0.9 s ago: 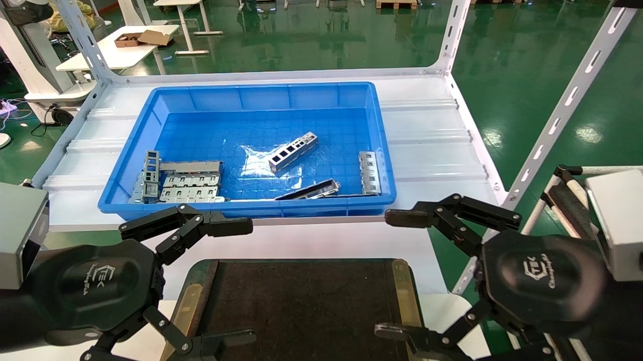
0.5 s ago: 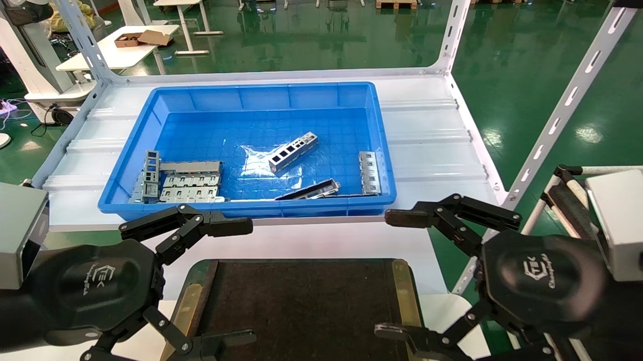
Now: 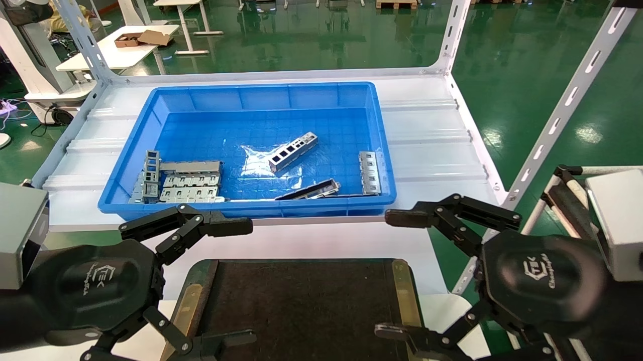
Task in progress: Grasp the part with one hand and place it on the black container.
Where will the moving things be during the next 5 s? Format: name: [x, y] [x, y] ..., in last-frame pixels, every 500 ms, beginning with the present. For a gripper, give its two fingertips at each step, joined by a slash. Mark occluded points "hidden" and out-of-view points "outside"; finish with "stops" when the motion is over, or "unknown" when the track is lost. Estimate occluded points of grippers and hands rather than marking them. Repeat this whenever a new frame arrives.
perforated silver metal bracket: [293, 151] [293, 151] [293, 151] [293, 151] [293, 151] [293, 151] [294, 151] [296, 137] [303, 118] [330, 191] [327, 320]
robot's left gripper: [245, 320]/[244, 234] [261, 273]/[252, 199] [291, 177]/[270, 133] [301, 153]/[277, 123] [296, 156]/[270, 132] [294, 160]/[270, 140] [290, 161]/[274, 148] [287, 144]/[280, 139] [292, 129]/[286, 124] [304, 206]/[301, 198] [303, 313]/[299, 304]
robot's right gripper: [418, 321]/[419, 233] [418, 321]/[419, 232] [418, 321]/[419, 232] [418, 321]/[419, 232] [418, 321]/[419, 232] [414, 315]/[416, 236] [405, 297]/[407, 247] [401, 278]/[401, 262] [400, 272]/[401, 268] stops

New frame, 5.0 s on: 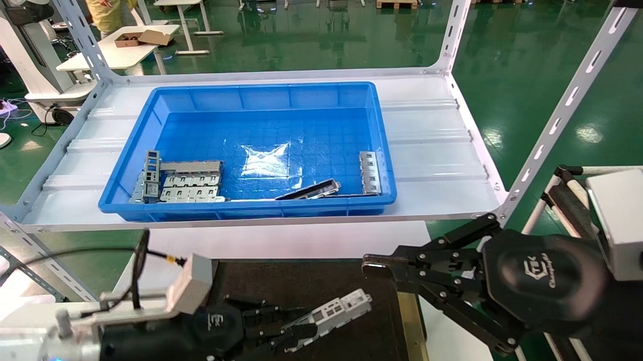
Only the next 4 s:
perforated silver metal bracket: [327, 320] [307, 316] [300, 295] [300, 292] [296, 298] [296, 301] stops
robot's left gripper: [303, 313]/[299, 304] [296, 319]/[290, 315] [294, 304]/[288, 302] [297, 301]/[291, 300] [294, 305]/[287, 306] [295, 307]/[289, 308] [298, 302]/[285, 303] [297, 314]/[274, 309] [292, 335]/[264, 318]
robot's right gripper: [400, 272]/[401, 268] [400, 272]/[401, 268] [400, 272]/[401, 268] [400, 272]/[401, 268] [400, 272]/[401, 268] [400, 272]/[401, 268] [401, 280]/[402, 261] [406, 299]/[408, 246] [415, 316]/[416, 235]

